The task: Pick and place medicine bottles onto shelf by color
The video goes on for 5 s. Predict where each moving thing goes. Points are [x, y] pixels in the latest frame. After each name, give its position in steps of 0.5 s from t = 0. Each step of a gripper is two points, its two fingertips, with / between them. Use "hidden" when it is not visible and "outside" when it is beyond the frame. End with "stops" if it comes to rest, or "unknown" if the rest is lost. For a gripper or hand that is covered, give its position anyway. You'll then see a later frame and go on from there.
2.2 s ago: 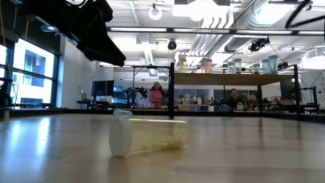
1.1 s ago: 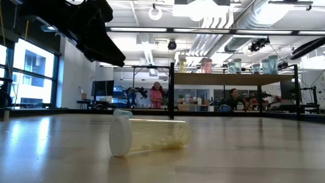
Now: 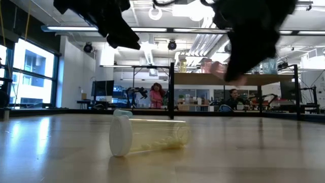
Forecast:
red medicine bottle: [229, 74] [184, 38] [168, 36] [167, 36] [166, 36] [166, 37] [165, 39] [161, 47] [158, 51] [160, 36] [164, 18]
robot's left gripper: [140, 48]/[138, 41] [143, 42]/[139, 33] [157, 36]/[154, 26] [164, 36]/[162, 27] [164, 33]/[163, 28] [164, 33]/[163, 28] [163, 34]/[162, 30] [160, 44]/[159, 41] [157, 47]/[156, 45] [159, 32]/[159, 30] [162, 11]/[162, 7]
robot's right gripper: [227, 82]/[229, 83] [184, 46]/[185, 47] [168, 42]/[169, 43] [167, 44]/[169, 45] [166, 44]/[168, 45] [166, 43]/[168, 45] [166, 42]/[169, 45] [174, 30]/[177, 33] [195, 43]/[197, 40] [209, 27]/[214, 27] [227, 15]/[232, 17]

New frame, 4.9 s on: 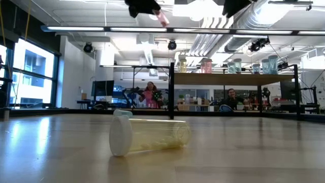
red medicine bottle: [161, 17] [177, 24] [197, 34] [192, 36] [187, 37] [200, 28] [213, 19] [219, 15] [218, 16] [218, 20] [217, 30]
robot's left gripper: [159, 14]/[160, 11] [175, 21]/[176, 18] [196, 29]/[197, 27] [193, 36]/[192, 33] [190, 32]/[186, 29] [210, 9]/[207, 5] [218, 6]/[217, 2] [219, 6]/[219, 3] [219, 6]/[219, 3] [219, 7]/outside outside
robot's right gripper: [222, 16]/[227, 18] [236, 21]/[240, 24] [240, 28]/[243, 31] [237, 20]/[237, 27] [236, 28]/[233, 37] [228, 19]/[223, 28] [220, 23]/[214, 27] [216, 19]/[212, 22] [215, 20]/[213, 22] [216, 25]/[214, 27] [214, 34]/[215, 35]

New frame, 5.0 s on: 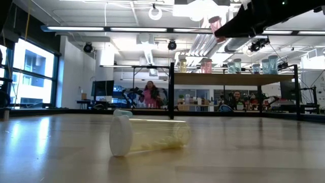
red medicine bottle: [217, 30] [224, 49] [226, 62] [224, 61] [235, 49] [240, 43] [231, 44] [220, 54] [211, 61] [211, 63] [211, 64]
robot's left gripper: outside [183, 25]/[182, 19] [169, 39]/[168, 35] stops
robot's right gripper: [214, 34]/[215, 35] [221, 53]/[223, 54] [222, 66]/[226, 66] [220, 66]/[223, 66] [232, 53]/[234, 53] [236, 45]/[237, 47] [227, 47]/[229, 49] [214, 58]/[217, 60] [206, 65]/[209, 66] [207, 68]/[210, 69] [207, 69]/[212, 70]

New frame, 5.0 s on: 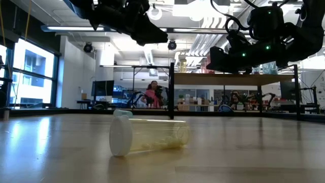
robot's left gripper: [167, 40]/[167, 37] [167, 40]/[167, 37] [167, 40]/[167, 37] [167, 40]/[167, 37] [168, 40]/[168, 36] [167, 40]/[168, 36] [166, 43]/[166, 39] [155, 61]/[155, 56] [129, 83]/[128, 83] [130, 93]/[127, 95] [133, 86]/[129, 88]
robot's right gripper: [207, 69]/[212, 70] [207, 68]/[213, 69] [207, 68]/[213, 69] [204, 67]/[212, 69] [204, 60]/[213, 61] [204, 52]/[213, 53] [208, 36]/[216, 37] [211, 30]/[218, 31] [212, 33]/[219, 33] stops

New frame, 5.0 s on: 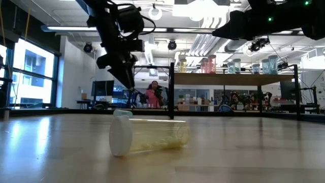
blue medicine bottle: [123, 116] [123, 116] [123, 116] [123, 115] [126, 113] [129, 110] [156, 87] [189, 45] [199, 39] [201, 37] [202, 30]
robot's left gripper: [133, 86]/[129, 88] [128, 100]/[124, 101] [129, 103]/[124, 105] [126, 114]/[121, 117] [124, 117]/[122, 119] [128, 117]/[129, 116] [160, 92]/[162, 87] [195, 51]/[197, 43] [204, 45]/[206, 37] [206, 42]/[207, 35] [208, 33]/[209, 26]
robot's right gripper: [212, 34]/[219, 34] [212, 33]/[219, 34] [212, 34]/[219, 35] [212, 34]/[219, 35] [212, 35]/[219, 35] [210, 33]/[217, 33] [207, 15]/[207, 17] [211, 18]/[210, 12] [206, 33]/[202, 19] [208, 38]/[202, 21] [207, 38]/[202, 20]

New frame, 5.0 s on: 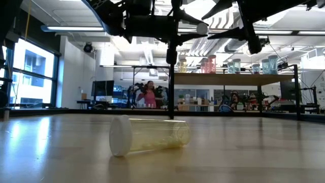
blue medicine bottle: [202, 30] [204, 26] [204, 27] [204, 28] [204, 29] [206, 32] [208, 35] [209, 37] [214, 31] [229, 32] [249, 37]
robot's left gripper: [208, 33]/[209, 26] [210, 31]/[211, 23] [210, 32]/[211, 25] [209, 33]/[210, 25] [209, 34]/[210, 26] [207, 39]/[210, 23] [203, 36]/[204, 22] [197, 31]/[197, 21] [194, 32]/[193, 26] [194, 35]/[193, 29] [194, 35]/[193, 29]
robot's right gripper: [207, 38]/[202, 20] [204, 37]/[199, 20] [203, 34]/[199, 23] [202, 33]/[200, 24] [202, 33]/[200, 24] [202, 33]/[200, 24] [203, 33]/[202, 26] [202, 32]/[203, 28] [204, 30]/[207, 29] [224, 6]/[227, 6] [243, 28]/[246, 29]

